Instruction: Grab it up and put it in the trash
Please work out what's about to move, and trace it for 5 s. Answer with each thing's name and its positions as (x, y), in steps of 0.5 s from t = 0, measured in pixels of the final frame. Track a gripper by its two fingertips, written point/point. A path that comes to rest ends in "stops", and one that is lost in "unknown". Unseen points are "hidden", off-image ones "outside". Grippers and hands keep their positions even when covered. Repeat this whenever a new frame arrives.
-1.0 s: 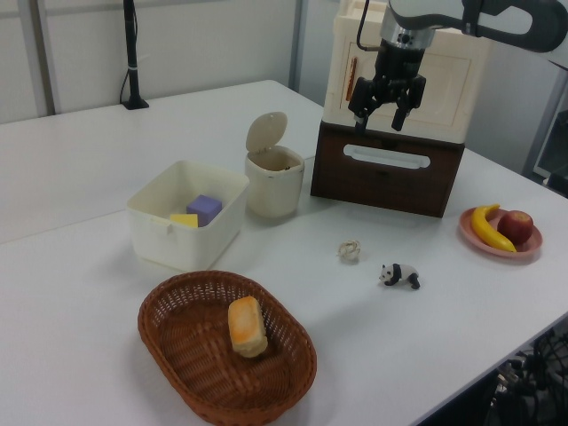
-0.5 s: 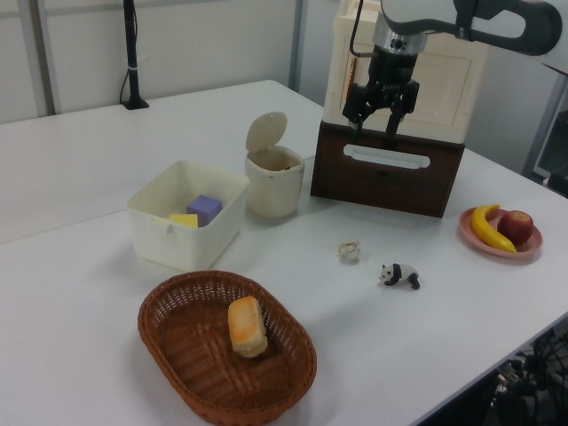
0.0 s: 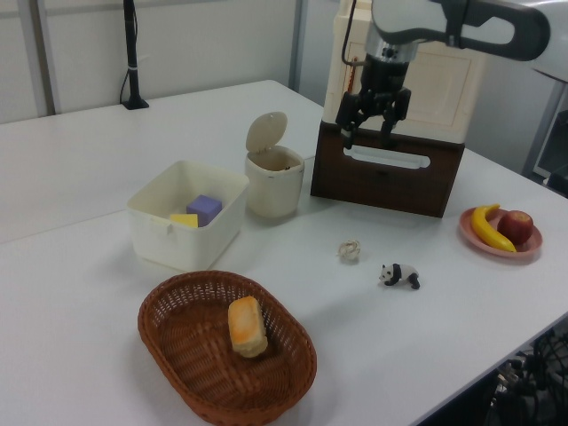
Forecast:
crumpled paper ball: (349, 250) (349, 250) (349, 250) (349, 250) (349, 250) (349, 250) (351, 249) (346, 245) (326, 191) (306, 161) (290, 145)
gripper: (380, 141)/(346, 147) (351, 189)/(319, 198) (339, 227)/(308, 238) (351, 227)/(321, 239) (363, 229)/(333, 243) (364, 237)/(335, 252) (361, 248)/(346, 257) (354, 245)/(347, 249) (333, 192)/(327, 195) (306, 160)/(300, 162) (294, 143)/(288, 145)

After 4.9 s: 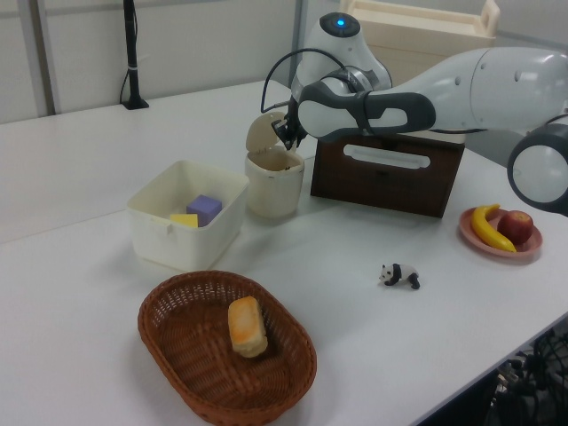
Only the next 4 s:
gripper: (295, 145)/(289, 146) (290, 144)/(284, 147) (295, 156)/(278, 162) (300, 147)/(273, 157) (311, 135)/(280, 144) (345, 126)/(310, 134) (376, 136)/(341, 147) (388, 141)/(353, 151) (398, 131)/(363, 139)

